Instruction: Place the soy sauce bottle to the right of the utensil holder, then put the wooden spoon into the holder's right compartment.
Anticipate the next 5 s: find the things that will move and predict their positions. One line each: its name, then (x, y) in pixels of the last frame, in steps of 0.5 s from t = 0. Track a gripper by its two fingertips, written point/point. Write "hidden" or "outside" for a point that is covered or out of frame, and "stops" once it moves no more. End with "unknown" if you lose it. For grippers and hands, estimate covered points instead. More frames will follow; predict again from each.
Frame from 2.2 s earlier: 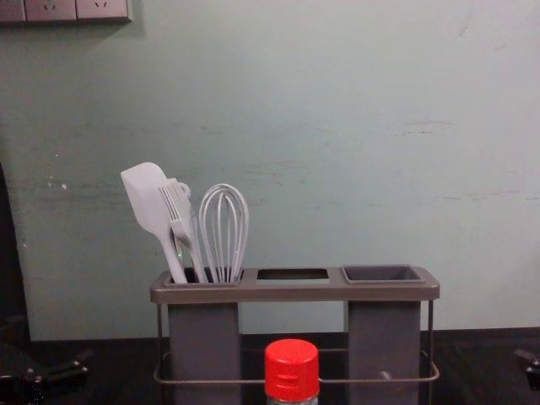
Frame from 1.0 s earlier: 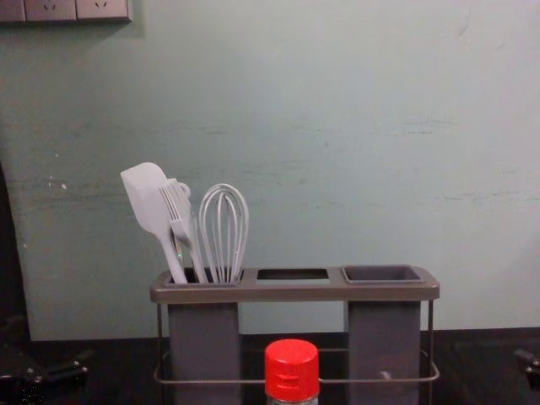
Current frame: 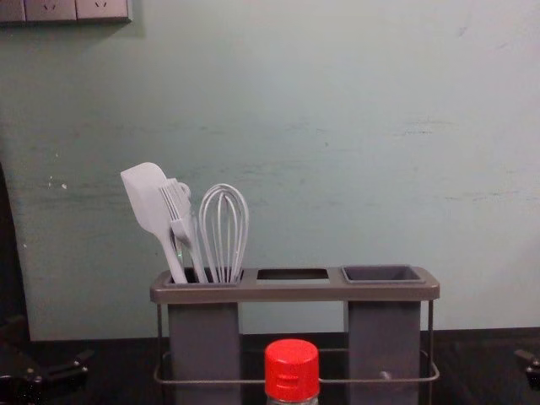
soy sauce bottle with red cap: (292, 380) (292, 380) (292, 380) (292, 380) (292, 380) (292, 380) (292, 380) (292, 380) (292, 380) (295, 378) (307, 372)
right gripper: (517, 356)/(538, 321) (520, 339)/(538, 305) outside outside (430, 386)/(480, 323) (332, 393)/(384, 329) (273, 402)/(331, 340) (241, 403)/(301, 345) (238, 402)/(295, 347) (251, 392)/(288, 354) (266, 374)/(295, 347)

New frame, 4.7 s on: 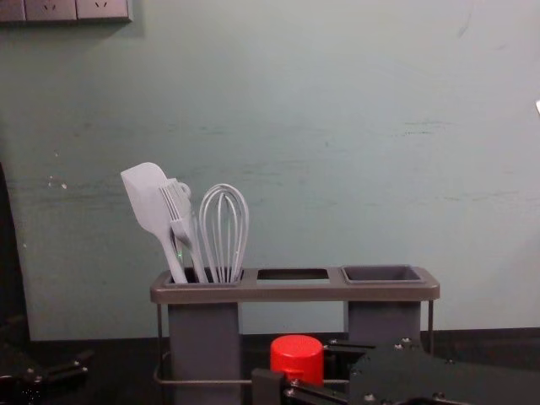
soy sauce bottle with red cap: (297, 377) (313, 369) (476, 359) hidden (530, 350) (501, 343) (483, 339) (483, 341) (483, 341) (481, 340) (478, 339)
right gripper: (256, 386)/(285, 358) (273, 366)/(302, 339) (444, 309)/(475, 285) outside (517, 290)/(538, 274) (481, 284)/(505, 269) (460, 281)/(484, 268) (460, 284)/(484, 270) (459, 286)/(486, 270) (453, 289)/(492, 269) (448, 292)/(497, 268)

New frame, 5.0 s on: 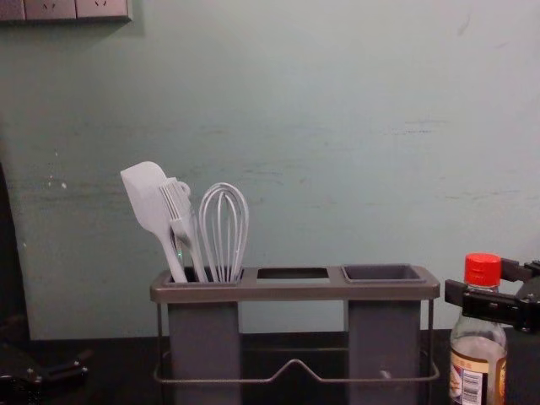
right gripper: (448, 292)/(497, 268) (464, 259)/(516, 237) (486, 232)/(533, 211) (511, 263)/(538, 241) (463, 396)/(533, 371) outside outside outside outside outside outside

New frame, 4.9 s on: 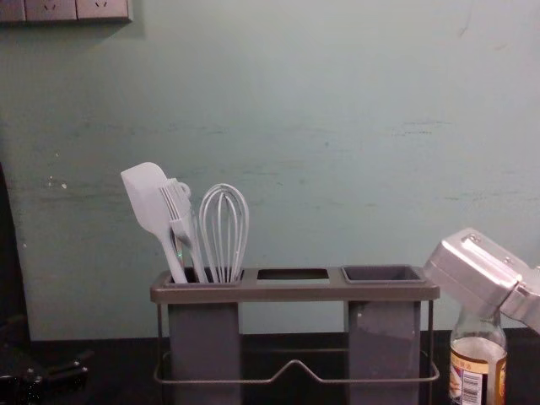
wooden spoon: hidden hidden hidden hidden hidden hidden (399, 149) (366, 148) (336, 148) (345, 178) (359, 219)
right gripper: outside outside outside outside outside outside (331, 79)/(375, 65) (305, 88)/(348, 73) (282, 97)/(323, 82) (291, 128)/(333, 112) (305, 170)/(346, 153)

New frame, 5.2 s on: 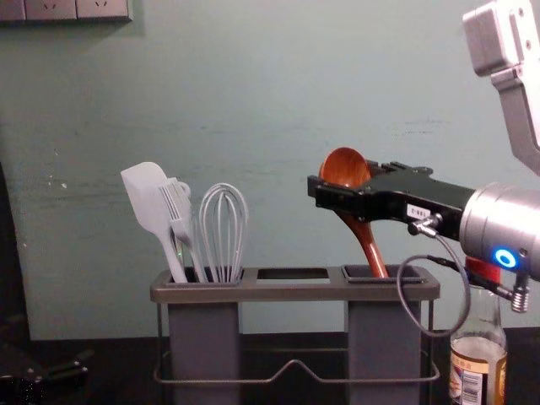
wooden spoon: (364, 235) (366, 246) (368, 257) (369, 266) (368, 266) (366, 266) (362, 267) stops
right gripper: (310, 186)/(351, 170) (311, 194)/(359, 176) (312, 201)/(366, 182) (313, 205)/(373, 185) (315, 197)/(375, 176) (349, 195)/(410, 174) (406, 199)/(467, 175) (465, 245)/(526, 216) (469, 334)/(531, 300) (470, 378)/(535, 340) (470, 382)/(535, 345)

